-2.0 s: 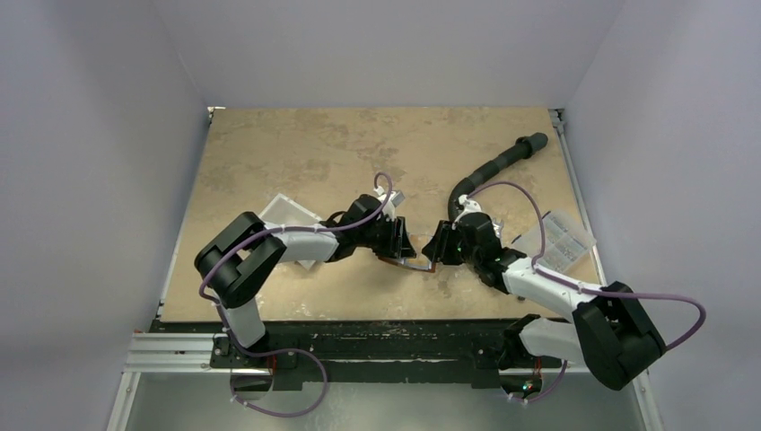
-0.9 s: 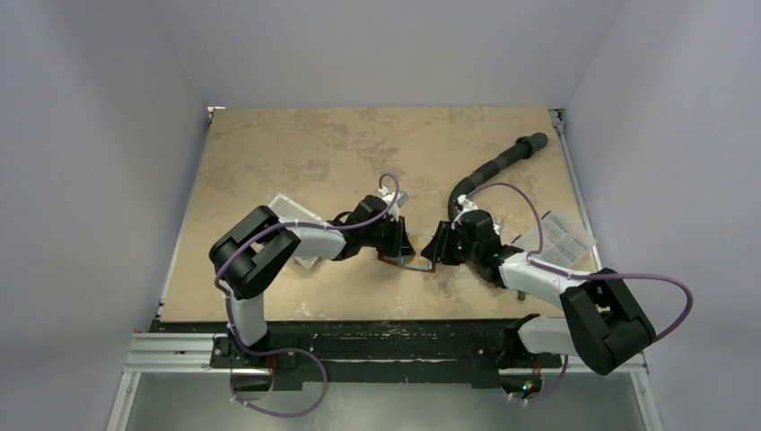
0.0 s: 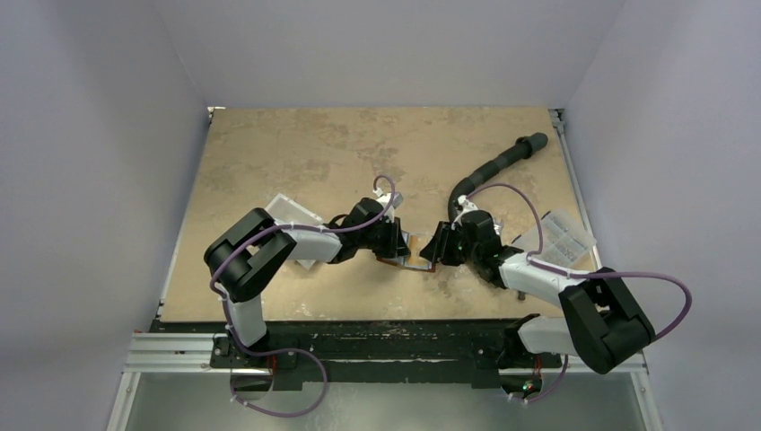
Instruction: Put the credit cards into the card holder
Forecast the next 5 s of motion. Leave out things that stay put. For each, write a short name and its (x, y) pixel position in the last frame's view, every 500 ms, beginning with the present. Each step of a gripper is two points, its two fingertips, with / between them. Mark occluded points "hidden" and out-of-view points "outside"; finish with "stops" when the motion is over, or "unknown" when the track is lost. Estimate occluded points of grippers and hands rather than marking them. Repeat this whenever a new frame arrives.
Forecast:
robot's left gripper: (408, 253)/(410, 253) (408, 253)/(409, 253) (408, 253)/(409, 253) (408, 253)/(409, 253) (408, 253)/(409, 253) (408, 253)/(409, 254) (406, 253)/(407, 253) (402, 256)/(405, 256) (388, 247)/(395, 247) (378, 241)/(385, 242) (381, 244)/(388, 245)
robot's right gripper: (421, 253)/(431, 254) (422, 254)/(433, 255) (423, 253)/(432, 254) (422, 252)/(431, 253) (422, 254)/(431, 255) (421, 253)/(428, 254) (415, 254)/(422, 256) (407, 250)/(413, 251) (401, 246)/(408, 248) (390, 242)/(404, 244) (393, 244)/(409, 243)

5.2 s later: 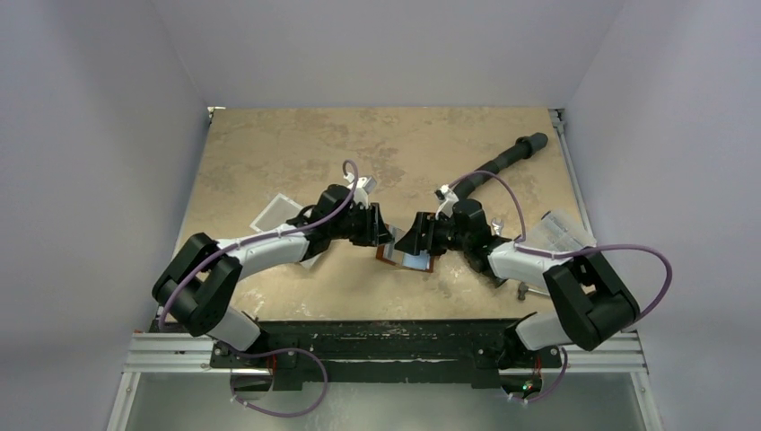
robot's left gripper: (384, 237)/(393, 238) (384, 247)/(389, 248) (368, 226)/(382, 229) (304, 214)/(330, 221) (296, 232)/(321, 239) (301, 240)/(325, 246) (308, 241)/(326, 245) (310, 241)/(329, 245) (313, 240)/(328, 244) stops

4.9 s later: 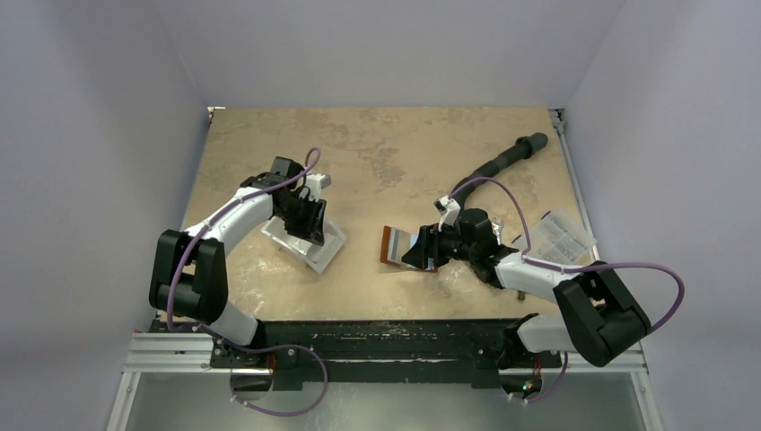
gold credit card: hidden (314, 239) (309, 231) (330, 187) (392, 211) (398, 219) (412, 233) (428, 244) (425, 254) (421, 258) (419, 259)
robot's left gripper: (315, 240)/(323, 242) (316, 238)/(321, 239) (312, 234)/(313, 234) (323, 178)/(324, 178) (390, 214)/(390, 214) (396, 220)/(396, 220) (408, 233)/(409, 234) (403, 247)/(410, 248) (401, 254)/(404, 255) (394, 262)/(395, 262) (395, 262)/(396, 262)
robot's right gripper: (402, 258)/(418, 252) (402, 258)/(418, 252) (402, 259)/(418, 253) (400, 252)/(415, 248) (398, 217)/(402, 215) (410, 222)/(410, 222) (415, 226)/(415, 226) (429, 240)/(429, 240) (423, 250)/(424, 250) (420, 253)/(420, 253) (418, 256)/(419, 256)

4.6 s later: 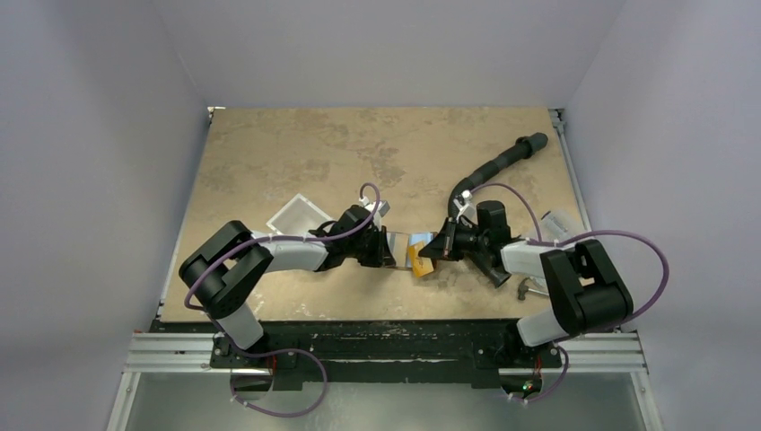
gold credit card: (421, 258) (419, 259) (417, 255) (414, 249) (411, 246) (411, 246) (413, 247) (413, 249) (411, 248) (409, 245) (405, 246)
robot's left gripper: (394, 262)/(395, 262) (394, 262)/(396, 262) (395, 264)/(396, 264) (395, 264)/(396, 264) (395, 264)/(396, 264) (394, 257)/(398, 258) (386, 249)/(388, 250) stops
robot's right gripper: (420, 253)/(420, 253) (419, 255)/(419, 256) (416, 246)/(416, 246) (413, 239)/(413, 239) (412, 237)/(412, 237) (412, 238)/(412, 238) (415, 239)/(415, 239) (414, 243)/(414, 244) (411, 241)/(411, 241) (408, 238)/(408, 238) (404, 238)/(407, 239)

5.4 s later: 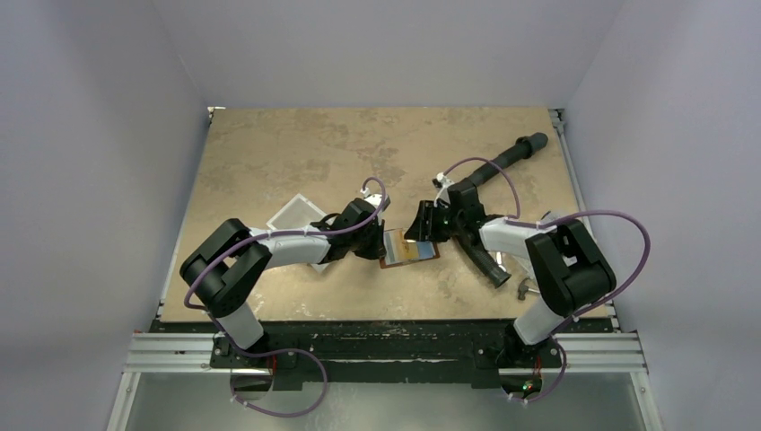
robot's left gripper: (384, 252)/(385, 252) (384, 252)/(385, 252) (382, 253)/(385, 254) (379, 255)/(381, 256) (389, 260)/(391, 260) (376, 251)/(387, 255) (312, 210)/(341, 218) (309, 235)/(337, 243) (318, 243)/(343, 249) (325, 246)/(343, 250) (330, 246)/(340, 249)
robot's right gripper: (406, 236)/(418, 236) (391, 244)/(402, 243) (392, 245)/(404, 244) (397, 250)/(409, 249) (399, 250)/(412, 249) (400, 247)/(423, 245) (400, 256)/(421, 250) stops

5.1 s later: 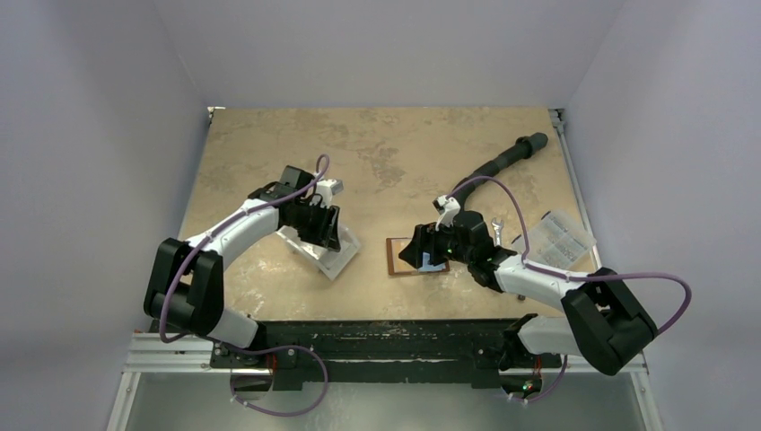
gold credit card: hidden (329, 242) (322, 227) (317, 206) (320, 210) (323, 215) (327, 219) (353, 236) (405, 274) (408, 267) (407, 260)
robot's left gripper: (330, 246)/(340, 248) (329, 242)/(332, 243) (321, 222)/(322, 222) (314, 201)/(316, 202) (321, 210)/(322, 211) (321, 213)/(322, 213) (324, 217)/(325, 217) (350, 231)/(351, 231) (404, 273)/(405, 273) (410, 259)/(412, 259) (405, 256)/(406, 256)
robot's right gripper: (400, 254)/(420, 247) (400, 255)/(420, 248) (400, 256)/(421, 251) (386, 257)/(403, 251) (362, 267)/(369, 267) (350, 261)/(354, 262) (335, 264)/(342, 264) (404, 233)/(419, 234) (433, 247)/(447, 252) stops

